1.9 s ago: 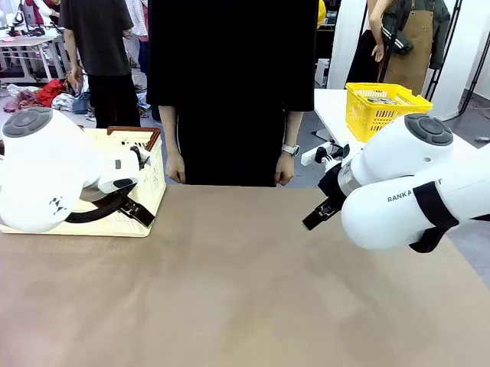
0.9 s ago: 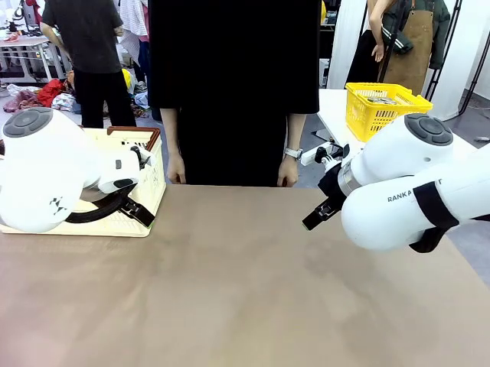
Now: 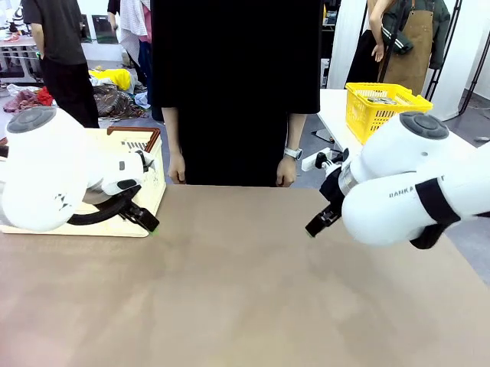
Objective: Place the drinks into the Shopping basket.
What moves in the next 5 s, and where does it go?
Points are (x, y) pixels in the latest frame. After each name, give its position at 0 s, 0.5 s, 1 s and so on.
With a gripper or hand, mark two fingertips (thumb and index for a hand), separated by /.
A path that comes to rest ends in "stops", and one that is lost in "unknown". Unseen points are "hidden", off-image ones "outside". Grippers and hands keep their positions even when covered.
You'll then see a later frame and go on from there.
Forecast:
green soda can: (384, 115) (384, 115) (384, 115) (384, 115) (384, 115) (384, 115) (384, 115) (385, 110) (377, 106) (363, 105) (285, 193)
hand on the left: (183, 181)/(178, 183) (182, 181)/(179, 183) (183, 181)/(179, 183) (188, 182)/(184, 184) (207, 185)/(202, 189) (239, 182)/(234, 187) (253, 179)/(247, 185) (256, 179)/(251, 186) (240, 179)/(235, 185) (213, 178)/(208, 183) (185, 164)/(181, 169)
hand on the right: (278, 184)/(283, 187) (278, 184)/(283, 187) (279, 183)/(283, 187) (279, 181)/(284, 184) (288, 170)/(291, 173) (341, 96)/(348, 96) (376, 93)/(387, 92) (382, 96)/(392, 94) (374, 95)/(387, 99) (360, 92)/(379, 107) (274, 194)/(298, 208)
robot's left gripper: (155, 235)/(130, 221) (152, 223)/(128, 233) outside outside outside stops
robot's right gripper: (344, 225)/(318, 242) (356, 234)/(329, 227) outside outside outside outside stops

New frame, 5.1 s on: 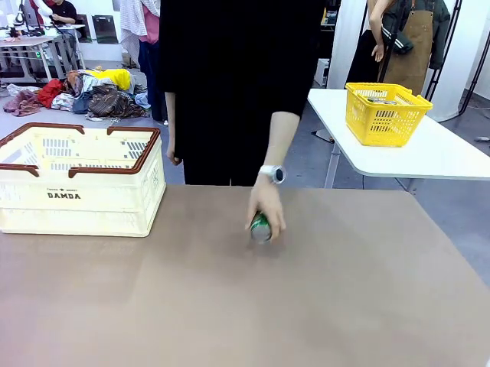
green soda can: (261, 222) (257, 237) stops
green soda can: (375, 114) (375, 114) (375, 114) (375, 114) (375, 114) (375, 114) (375, 114) (375, 114) (375, 114) (375, 114) (377, 104)
hand on the left: (179, 160)/(176, 164) (179, 157)/(176, 161) (181, 160)/(179, 165) (193, 174)/(191, 178) (204, 170)/(201, 174) (204, 165)/(201, 170) (196, 166)/(193, 171) (191, 170)/(188, 174) (201, 172)/(198, 177) outside outside
hand on the right: (247, 228)/(273, 240) (243, 248)/(270, 259) (246, 236)/(277, 248) (290, 180)/(294, 183) (296, 177)/(299, 181) (295, 178)/(298, 182) (287, 178)/(291, 181) (282, 178)/(286, 181) (286, 174)/(290, 176) (297, 151)/(303, 154) (320, 122)/(328, 123)
robot's left gripper: outside outside outside outside outside (127, 138)/(99, 170) (212, 183)/(175, 198) (210, 173)/(173, 189) (255, 199)/(216, 206) (269, 211)/(231, 217) (270, 236)/(235, 241)

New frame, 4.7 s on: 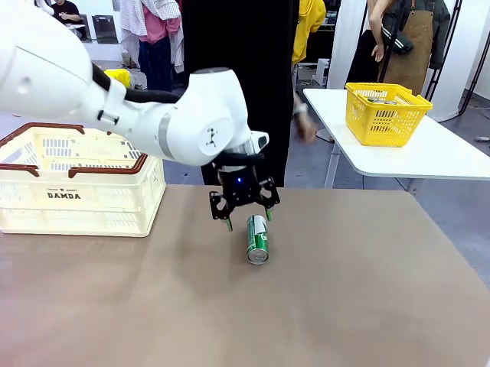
green soda can: (257, 239) (257, 240) (256, 240) (250, 234) (214, 199) (132, 164) (50, 166) (59, 145) (68, 124) (70, 123) (67, 133)
green soda can: (375, 114) (379, 97) (382, 80) (384, 72) (366, 106) (311, 169) (276, 221) (275, 222) stops
hand on the left: outside outside outside outside (208, 173)/(203, 178) (197, 173)/(194, 178) (191, 168)/(188, 173) (192, 172)/(189, 176) (193, 175)/(190, 179) (198, 176)/(195, 180) (206, 175)/(203, 179)
hand on the right: (303, 138)/(310, 142) (331, 111)/(340, 111) (358, 84)/(370, 79) (378, 67)/(393, 59) (356, 95)/(377, 95) (303, 152)/(320, 163) (272, 195)/(282, 212) (282, 188)/(289, 199) (292, 180)/(297, 186) (296, 178)/(300, 181) (297, 179)/(301, 182)
robot's left gripper: (269, 219)/(233, 227) (271, 241)/(237, 245) (271, 243)/(240, 244) (267, 247)/(247, 246) (229, 211)/(206, 208) (137, 170)/(111, 164) (74, 187)/(52, 179) (69, 157)/(46, 153) (86, 117)/(65, 118) (82, 135)/(62, 137) (77, 147)/(57, 148)

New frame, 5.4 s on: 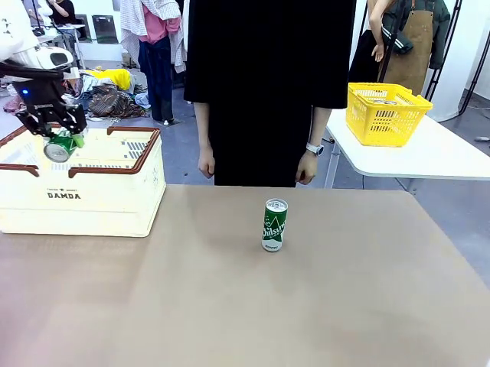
green soda can: (65, 141) (80, 148) (84, 166) (85, 176) (86, 186) (98, 205) (121, 207) (136, 209) stops
hand on the left: (212, 174)/(209, 178) (212, 176)/(209, 180) (211, 173)/(208, 177) (204, 174)/(201, 178) (197, 176)/(194, 179) (195, 176)/(192, 180) stops
hand on the right: (297, 180)/(301, 183) (299, 183)/(304, 187) (298, 179)/(302, 183) (291, 181)/(295, 184) (284, 183)/(289, 186) (282, 182)/(287, 185) stops
robot's left gripper: (80, 147)/(60, 148) (94, 152)/(76, 155) (98, 172)/(80, 175) (96, 185)/(78, 188) (98, 190)/(80, 194) (100, 188)/(75, 192) (100, 183)/(70, 188) (80, 126)/(49, 135) (11, 71)/outside outside outside

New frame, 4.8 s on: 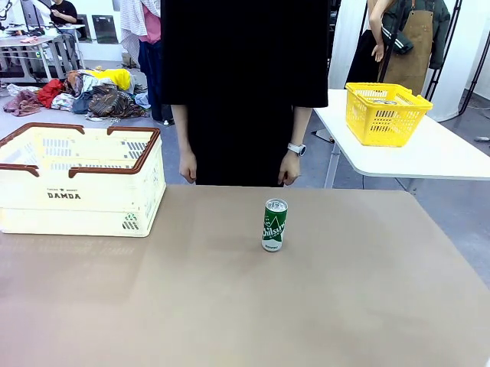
blue drink can: (376, 118) (376, 118) (376, 118) (376, 118) (376, 118) (376, 118) (376, 118) (358, 112) (315, 97) (274, 131) (237, 197)
hand on the left: (194, 179)/(191, 183) (194, 179)/(191, 183) (195, 179)/(192, 183) (197, 181)/(193, 184) (223, 183)/(218, 188) (247, 181)/(242, 187) (243, 180)/(238, 185) (249, 159)/(246, 164) (288, 106)/(287, 113) (283, 125)/(277, 135) (248, 193)/(232, 205)
hand on the right: (279, 183)/(284, 184) (279, 183)/(285, 185) (280, 183)/(285, 186) (282, 183)/(287, 185) (293, 167)/(298, 170) (342, 111)/(349, 111) (371, 92)/(381, 90) (355, 96)/(367, 99) (310, 79)/(325, 89) (291, 98)/(304, 108) (289, 139)/(296, 145)
robot's left gripper: outside outside outside outside outside (181, 158)/(148, 179) (250, 203)/(215, 206) (250, 188)/(214, 194) (280, 173)/(242, 179) (205, 135)/(166, 150) (61, 154)/(16, 183)

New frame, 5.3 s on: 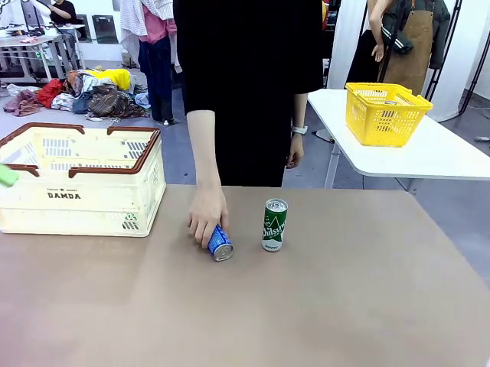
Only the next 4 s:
hand on the left: (227, 234)/(204, 247) (224, 224)/(201, 237) (214, 197)/(201, 205) (204, 169)/(201, 174) (207, 174)/(203, 178) (208, 174)/(205, 179) (205, 172)/(202, 177) (201, 173)/(197, 178) (200, 175)/(196, 179)
hand on the right: (289, 164)/(291, 168) (289, 168)/(292, 172) (289, 173)/(292, 177) (289, 179)/(292, 183) (292, 181)/(295, 184) stops
robot's left gripper: (13, 182)/outside (20, 195)/outside (46, 183)/(6, 211) (80, 144)/(48, 177) (225, 122)/(189, 144) (287, 174)/(250, 182) (305, 197)/(268, 198) (296, 199)/(259, 197) (292, 213)/(257, 211)

